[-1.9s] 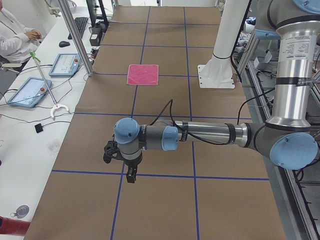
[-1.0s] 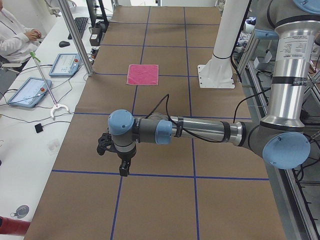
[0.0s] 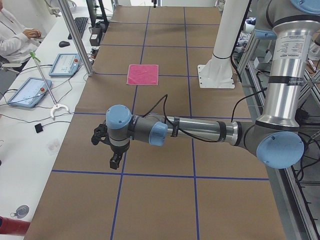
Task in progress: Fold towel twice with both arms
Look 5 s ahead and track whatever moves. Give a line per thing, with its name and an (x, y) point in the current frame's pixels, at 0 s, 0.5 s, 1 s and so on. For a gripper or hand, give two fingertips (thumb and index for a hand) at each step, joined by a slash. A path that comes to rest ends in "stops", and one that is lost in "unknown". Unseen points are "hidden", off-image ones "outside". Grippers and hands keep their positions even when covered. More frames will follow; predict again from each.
hand on the left: (37, 31)/(41, 34) (30, 25)/(34, 28) (24, 20)/(27, 23) (15, 14)/(16, 16) (6, 8)/(4, 9) (14, 15)/(14, 16) (24, 23)/(26, 25) (34, 31)/(38, 33) stops
hand on the right: (37, 30)/(41, 33) (35, 29)/(36, 32) (34, 29)/(32, 32) (34, 28)/(31, 31) (34, 28)/(31, 31) (35, 28)/(34, 31) (36, 28)/(38, 31) (37, 28)/(41, 31) stops
robot's left gripper: (117, 166)/(125, 149) (116, 150)/(124, 135) (123, 130)/(128, 116) (129, 113)/(132, 100) (142, 97)/(141, 85) (150, 86)/(149, 75) (151, 85)/(150, 74) (153, 86)/(150, 76) (155, 86)/(152, 76) stops
robot's right gripper: (155, 9)/(153, 4) (153, 16)/(151, 11) (150, 26)/(149, 22) (150, 38)/(150, 33) (151, 45)/(152, 40) (152, 48)/(152, 43) stops

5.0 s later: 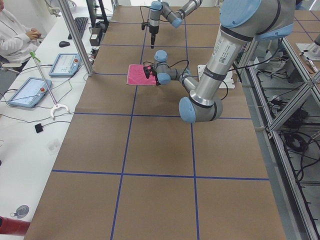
hand on the left: (36, 32)/(39, 35) (22, 21)/(26, 24) (16, 16)/(20, 20) (14, 14)/(19, 18) (14, 43)/(17, 48) (15, 79)/(13, 84) (21, 58)/(21, 61) (29, 31)/(32, 32) (35, 14)/(39, 15) (38, 15)/(43, 18) (38, 15)/(44, 19)
hand on the right: (36, 29)/(41, 33) (36, 28)/(36, 32) (36, 26)/(34, 30) (35, 24)/(34, 28) (40, 19)/(42, 24) (47, 14)/(52, 17) (44, 14)/(49, 16) (38, 15)/(42, 16) (35, 17)/(38, 18) (38, 18)/(41, 20) (40, 20)/(44, 23)

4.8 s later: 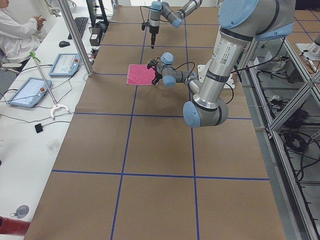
hand on the left: (40, 16)/(46, 20) (37, 14)/(43, 18) (33, 13)/(40, 17) (31, 13)/(37, 16) (30, 12)/(34, 15) (33, 13)/(38, 16) (36, 13)/(42, 17) (35, 13)/(41, 17) (34, 13)/(40, 16) (31, 12)/(38, 15) (29, 11)/(35, 15)

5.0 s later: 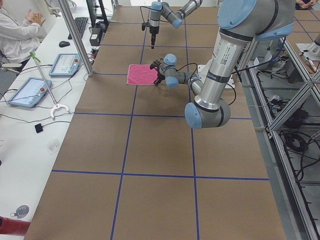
hand on the left: (29, 11)/(35, 14) (30, 13)/(36, 17) (32, 15)/(38, 19) (34, 16)/(40, 20) (38, 18)/(43, 20) (40, 25)/(43, 28) (42, 32)/(43, 35) (42, 35)/(43, 39) outside outside outside
hand on the right: (38, 15)/(42, 16) (40, 17)/(45, 18) (42, 19)/(48, 20) (42, 21)/(48, 21) (39, 21)/(43, 21) (40, 26)/(43, 28) (41, 31)/(44, 34) (42, 34)/(45, 37) outside outside outside
robot's right gripper: (153, 50)/(153, 45) (153, 50)/(153, 45) (153, 50)/(153, 45) (153, 50)/(153, 45) (153, 50)/(154, 45) (156, 54)/(157, 49) (161, 63)/(160, 57) (161, 64)/(158, 60) (159, 68)/(157, 65) stops

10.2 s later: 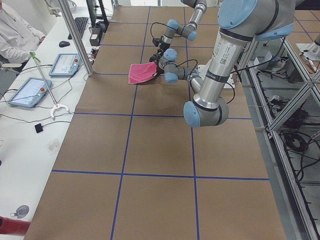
robot's left gripper: (156, 77)/(156, 77) (158, 74)/(158, 74) (159, 74)/(159, 74) (157, 75)/(157, 75) (153, 76)/(154, 75) (151, 76)/(151, 75) (147, 75)/(147, 74) (144, 76)/(144, 76) (141, 76)/(141, 76) (140, 78)/(140, 77) (140, 80)/(140, 80)
robot's right gripper: (158, 64)/(158, 64) (160, 62)/(160, 62) (161, 62)/(161, 61) (159, 60)/(159, 60) (156, 59)/(156, 59) (153, 58)/(153, 58) (152, 58)/(151, 58) (150, 58)/(150, 58) (150, 59)/(150, 59) (148, 61)/(148, 61) (148, 62)/(148, 62)

